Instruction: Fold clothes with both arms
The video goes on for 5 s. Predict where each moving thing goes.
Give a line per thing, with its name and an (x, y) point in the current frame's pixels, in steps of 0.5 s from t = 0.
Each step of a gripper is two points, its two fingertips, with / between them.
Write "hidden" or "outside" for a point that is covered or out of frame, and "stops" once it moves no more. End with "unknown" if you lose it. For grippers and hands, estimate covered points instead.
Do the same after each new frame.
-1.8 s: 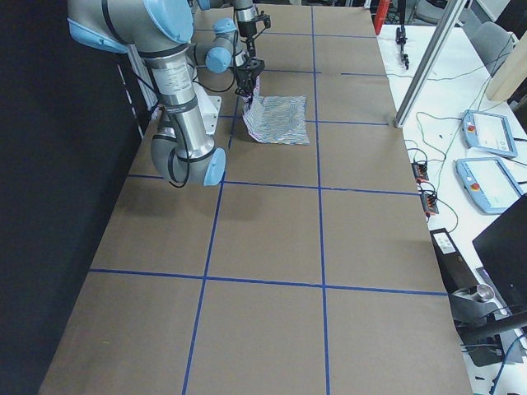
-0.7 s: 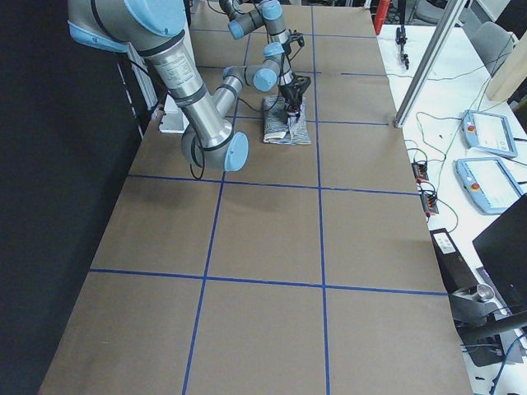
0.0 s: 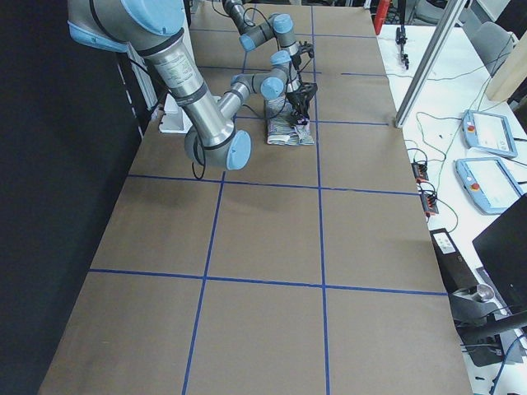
robot's left gripper: (301, 88)/(301, 91) (310, 72)/(309, 80) (315, 66)/(312, 74) stops
robot's right gripper: (307, 121)/(306, 123) (309, 103)/(303, 116) (296, 105)/(295, 117) (292, 108)/(292, 119) (305, 115)/(306, 125) (334, 117)/(334, 127) (333, 110)/(334, 121) (309, 118)/(311, 127) (301, 122)/(304, 130) (302, 128)/(303, 131) (306, 130)/(306, 130)

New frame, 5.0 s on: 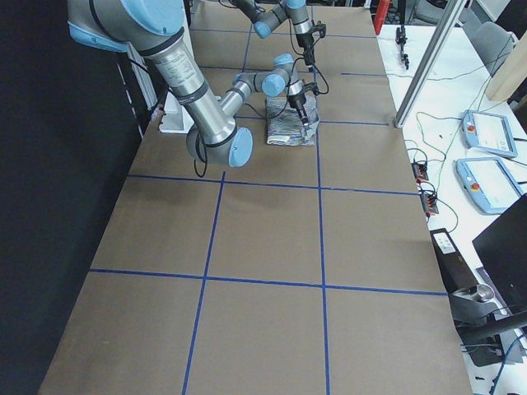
robot's left gripper: (313, 65)/(311, 73) (313, 66)/(311, 73) (313, 66)/(311, 74) (312, 66)/(311, 74) (312, 66)/(311, 74) (311, 65)/(310, 73) (310, 65)/(309, 72) (310, 65)/(308, 72) (305, 57)/(302, 64) (308, 19)/(302, 28) outside
robot's right gripper: (307, 130)/(307, 130) (318, 133)/(318, 134) (320, 125)/(324, 132) (313, 115)/(318, 125) (305, 116)/(308, 125) (307, 119)/(308, 124) (310, 123)/(311, 129) (318, 128)/(320, 134) (329, 126)/(334, 139) (335, 154)/(347, 169) (311, 216)/(322, 240)

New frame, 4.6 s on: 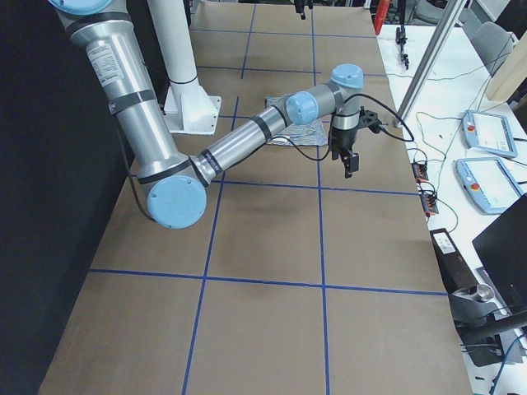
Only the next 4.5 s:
robot's left gripper: (311, 10)/(304, 20) outside outside outside/(288, 1) outside outside stops
robot's right gripper: (335, 163)/(347, 180) (303, 227)/(311, 251) (270, 253)/(270, 282) (262, 257)/(260, 286) stops

